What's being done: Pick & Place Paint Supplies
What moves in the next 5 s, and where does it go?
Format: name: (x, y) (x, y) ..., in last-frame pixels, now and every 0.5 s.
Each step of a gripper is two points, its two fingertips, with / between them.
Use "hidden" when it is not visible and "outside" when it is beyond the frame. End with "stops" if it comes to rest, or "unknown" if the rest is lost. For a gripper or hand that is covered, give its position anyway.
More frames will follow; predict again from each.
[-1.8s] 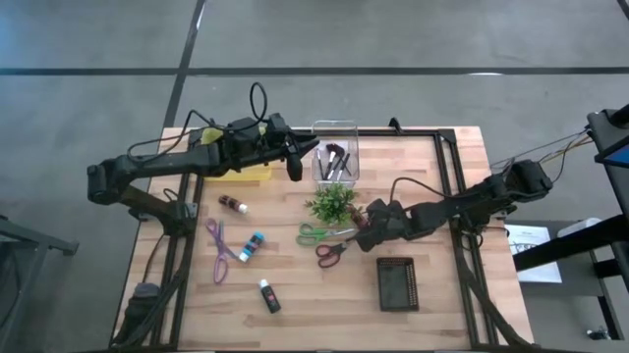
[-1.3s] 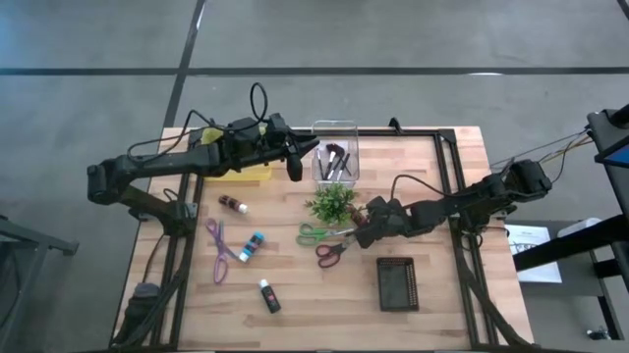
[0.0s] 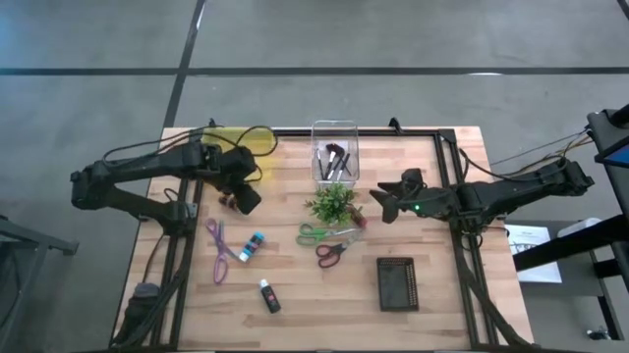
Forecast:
robot's left gripper: (247, 191)/(251, 195) (211, 217)/(216, 220) (209, 250)/(215, 252) (223, 270)/(229, 272) (224, 266)/(230, 267) (224, 266)/(230, 267) (225, 269)/(231, 270) (222, 271)/(228, 272) (212, 269)/(219, 270) stops

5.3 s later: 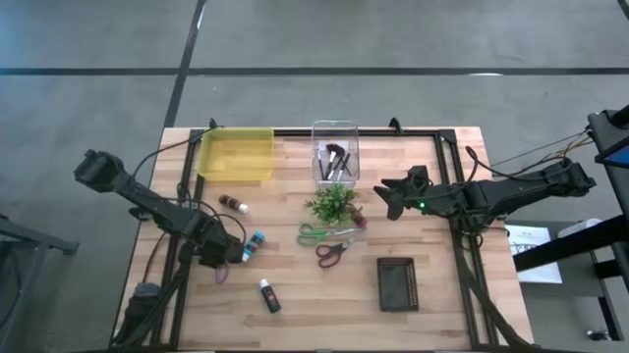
purple scissors: (221, 250) (228, 253) (244, 240) (256, 190) (255, 165) (245, 156) stops
robot's left gripper: (215, 267)/(217, 267) (224, 268)/(225, 268) (241, 271)/(243, 271) (269, 222)/(270, 222) (259, 158)/(260, 158) (256, 157)/(257, 156) (253, 154)/(253, 153) (252, 159)/(254, 155) (266, 143)/(267, 139) (292, 130)/(291, 130) (280, 222)/(275, 223)

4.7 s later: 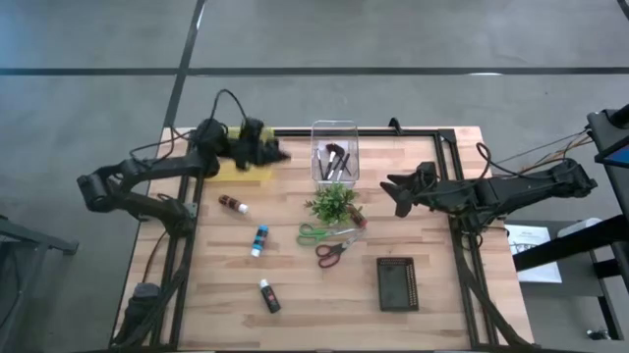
robot's left gripper: (291, 159)/(288, 160) (285, 247)/(281, 250) (286, 225)/(285, 227) (303, 241)/(302, 244) (306, 242)/(306, 244) (304, 239)/(302, 246) (303, 239)/(300, 248) (304, 243)/(302, 250) (304, 242)/(302, 249) (305, 240)/(304, 246) (299, 243)/(297, 249)

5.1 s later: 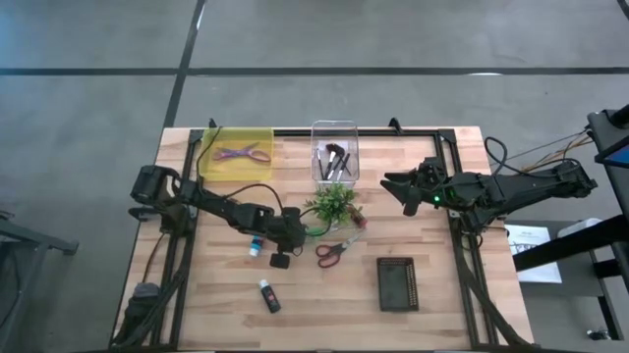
green scissors: (316, 231) (314, 244) (313, 247) (312, 251) (312, 252) (312, 252) (312, 252) (311, 250) (311, 247) (302, 217) (281, 163)
robot's left gripper: (298, 244)/(297, 249) (293, 255)/(293, 256) (286, 259)/(286, 259) (288, 258)/(286, 263) (298, 257)/(295, 266) (301, 256)/(298, 264) (301, 259)/(299, 267) (300, 262)/(300, 263) (300, 264)/(299, 265) (301, 235)/(301, 236) (283, 168)/(284, 169)

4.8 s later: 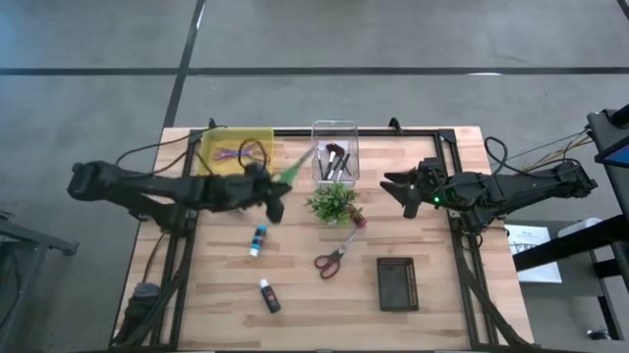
green scissors: (289, 174) (268, 148) (246, 155) (233, 160) stops
robot's left gripper: (291, 187)/(292, 188) (265, 159)/(265, 160) (239, 166)/(239, 167) (230, 170)/(231, 171) (231, 149)/(238, 156) (270, 162)/(273, 172) (274, 169)/(278, 181) (274, 173)/(279, 185) stops
robot's right gripper: (381, 182)/(385, 175) (382, 180)/(385, 172) (382, 177)/(386, 171) (383, 176)/(387, 170) (383, 176)/(387, 170) (379, 210)/(380, 199) (371, 243)/(366, 229) (356, 257)/(351, 245) (350, 255)/(346, 242) stops

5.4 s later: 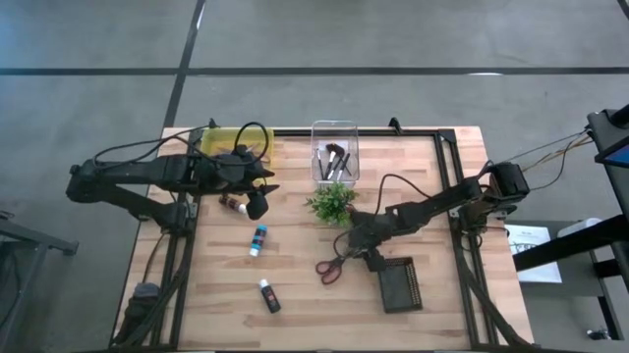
robot's left gripper: (274, 174)/(279, 186) (274, 175)/(278, 186) (274, 175)/(278, 186) (274, 175)/(278, 186) (274, 175)/(278, 187) (274, 175)/(278, 187) (275, 175)/(279, 187) (279, 193)/(281, 206) (287, 224)/(290, 238) (309, 243)/(312, 259) (321, 254)/(324, 264)

